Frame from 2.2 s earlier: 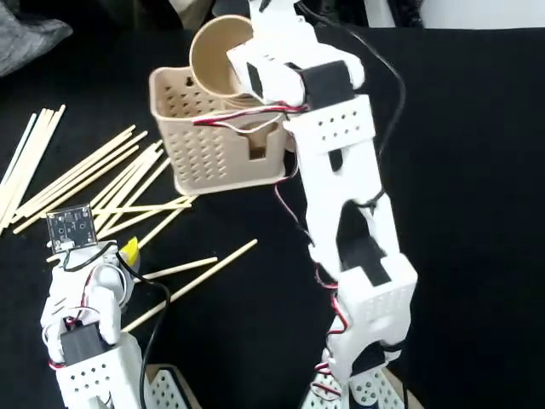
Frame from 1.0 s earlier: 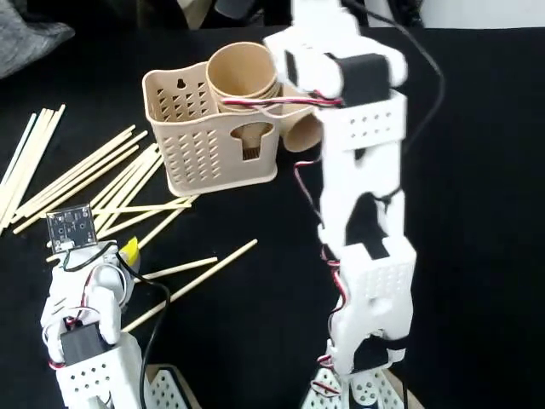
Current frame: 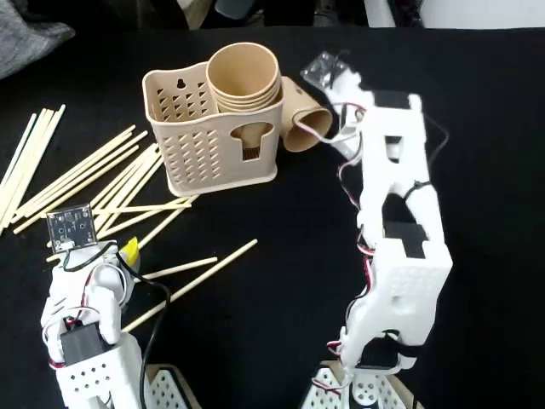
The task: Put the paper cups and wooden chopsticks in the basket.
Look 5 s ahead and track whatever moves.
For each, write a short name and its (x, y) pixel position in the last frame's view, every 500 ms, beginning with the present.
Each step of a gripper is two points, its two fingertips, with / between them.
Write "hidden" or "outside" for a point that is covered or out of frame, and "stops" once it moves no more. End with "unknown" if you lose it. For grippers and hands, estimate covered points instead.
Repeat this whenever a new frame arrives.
brown paper cup: (300, 116) (297, 114) (295, 112) (296, 112) (295, 112) (298, 120) (320, 136) (316, 112) (258, 58) (247, 59) (238, 60)
right gripper: (328, 141)/(336, 115) (316, 136)/(327, 112) (305, 131)/(317, 110) (305, 130)/(317, 110) (305, 129)/(316, 112) (306, 131)/(316, 119) (333, 132)/(342, 123) (341, 97)/(351, 90) (291, 42)/(303, 37) (273, 51)/(285, 45) (224, 33)/(236, 23)

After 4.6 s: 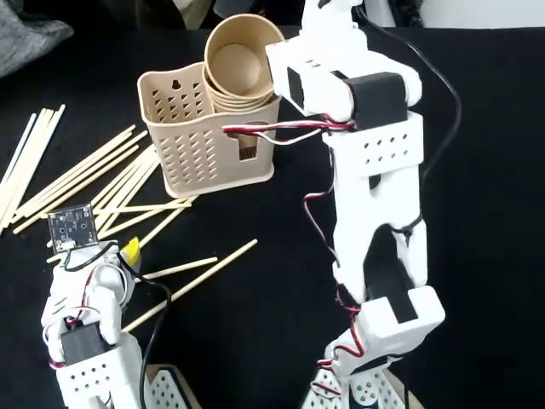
beige plastic basket: (209, 130) (209, 130) (209, 130) (214, 131) (215, 131) (211, 130) (210, 130) (211, 130) (211, 130) (211, 131) (219, 138)
brown paper cup: (240, 87) (238, 87) (238, 88) (248, 97) (251, 101) (243, 93) (241, 91) (242, 92) (242, 92) (241, 93) (252, 105)
brown paper cup: (245, 60) (237, 60) (237, 74) (249, 89) (252, 94) (242, 85) (240, 83) (241, 84) (241, 84) (241, 85) (252, 98)
stack of brown paper cups: (242, 101) (242, 101) (240, 101) (249, 109) (251, 112) (244, 104) (242, 102) (243, 104) (244, 104) (243, 104) (252, 116)
left gripper: (95, 239)/(136, 238) (95, 239)/(136, 238) (95, 239)/(136, 238) (95, 239)/(136, 238) (95, 239)/(136, 237) (95, 239)/(136, 237) (88, 231)/(132, 228) (53, 196)/(112, 183) (72, 143)/(135, 131) (121, 98)/(175, 92) (154, 123)/(182, 122)
right gripper: (271, 53)/(283, 46) (213, 28)/(225, 17) (214, 26)/(225, 10) (232, 74)/(241, 62) (240, 94)/(248, 85) (250, 64)/(261, 53) (291, 43)/(311, 32) (335, 158)/(351, 148) (352, 211)/(366, 202) (351, 220)/(364, 213) (350, 221)/(364, 214)

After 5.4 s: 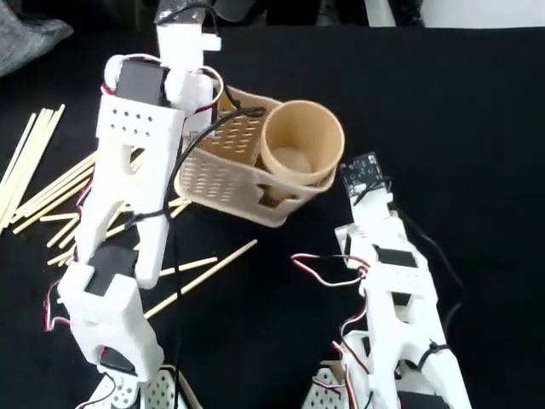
beige plastic basket: (254, 158) (271, 158) (282, 158) (272, 158) stops
brown paper cup: (298, 148) (312, 138) (320, 130) (306, 129) stops
brown paper cup: (301, 143) (314, 133) (321, 124) (307, 123) stops
stack of brown paper cups: (295, 155) (309, 147) (318, 141) (306, 140) stops
wooden chopstick: (113, 205) (113, 205) (113, 205) (113, 205) (113, 205) (116, 204) (118, 193) (109, 156) (111, 113) (115, 78) (158, 79)
wooden chopstick: (118, 209) (118, 209) (118, 209) (118, 209) (118, 209) (119, 207) (119, 195) (111, 160) (111, 135) (137, 187) (151, 222)
wooden chopstick: (145, 240) (149, 236) (153, 233) stops
left gripper: (196, 132)/(207, 134) (209, 130)/(239, 131) (206, 125)/(253, 125) (149, 119)/(199, 118) (126, 157)/(162, 177) (117, 184)/(138, 209) (125, 179)/(135, 190) (120, 140)/(129, 145) (114, 92)/(129, 93) (107, 55)/(122, 52) (149, 66)/(162, 64)

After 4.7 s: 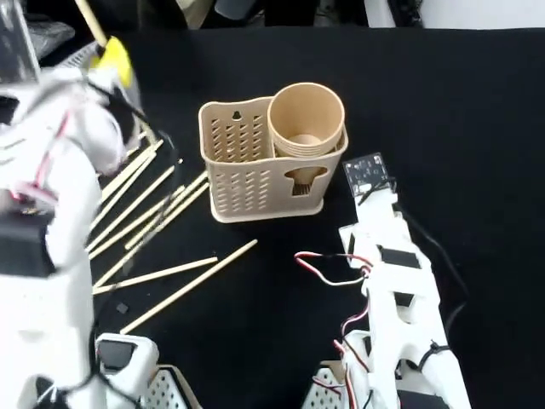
wooden chopstick: (114, 63) (187, 90) (204, 122) (223, 147) (236, 140) stops
wooden chopstick: (124, 214) (124, 214) (124, 214) (124, 214) (122, 212) (115, 203) (114, 206) (117, 201) (128, 186) (130, 127) (112, 78)
wooden chopstick: (122, 233) (122, 233) (122, 233) (122, 233) (120, 231) (115, 223) (113, 224) (113, 219) (112, 207) (109, 210) (113, 213)
wooden chopstick: (152, 223) (151, 221) (151, 221) (151, 221) (151, 219) (150, 213) (150, 213) (147, 208) (135, 184) (127, 137) (146, 191)
left gripper: (101, 41)/(113, 38) (181, 84)/(195, 81) (182, 108)/(215, 112) (139, 136)/(191, 150) (138, 177)/(164, 192) (138, 179)/(151, 185) (137, 168)/(162, 176) (140, 177)/(166, 196) (145, 168)/(155, 175) (134, 120)/(147, 126) (111, 99)/(123, 99)

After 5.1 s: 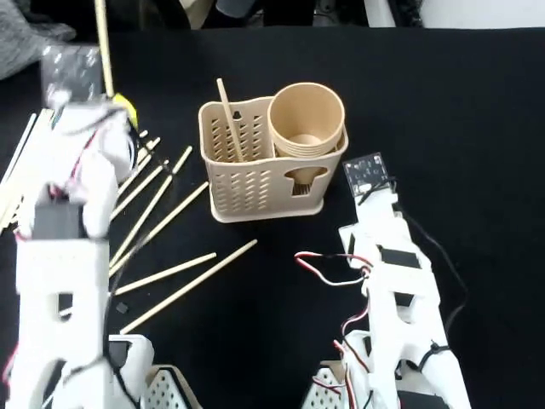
wooden chopstick: (107, 68) (136, 61) (193, 81) (218, 127) (231, 147) stops
wooden chopstick: (114, 214) (114, 214) (114, 214) (114, 214) (114, 214) (114, 214) (114, 213) (108, 204) (101, 173) (121, 99) (189, 117)
left gripper: (106, 96)/(118, 95) (155, 90)/(169, 89) (198, 106)/(209, 106) (164, 136)/(201, 141) (128, 165)/(165, 173) (130, 181)/(155, 190) (135, 185)/(150, 192) (126, 179)/(137, 185) (109, 145)/(121, 147) (110, 84)/(124, 84) (162, 89)/(187, 94)

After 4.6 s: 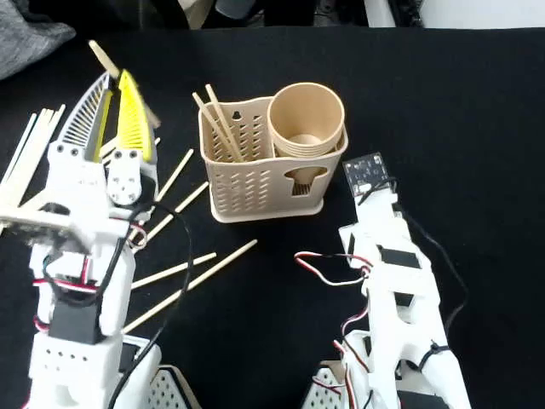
wooden chopstick: (125, 84) (205, 125) (268, 158) (265, 164) stops
wooden chopstick: (151, 210) (151, 210) (151, 210) (151, 210) (148, 209) (140, 203) (127, 162) (115, 87) (157, 62) (224, 110) (257, 143)
left gripper: (110, 72)/(124, 71) (176, 93)/(203, 100) (218, 118)/(255, 130) (169, 155)/(200, 164) (142, 179)/(164, 186) (147, 181)/(158, 186) (129, 144)/(140, 146) (109, 80)/(122, 78) (149, 58)/(167, 58) (191, 93)/(220, 97) (143, 144)/(187, 149)

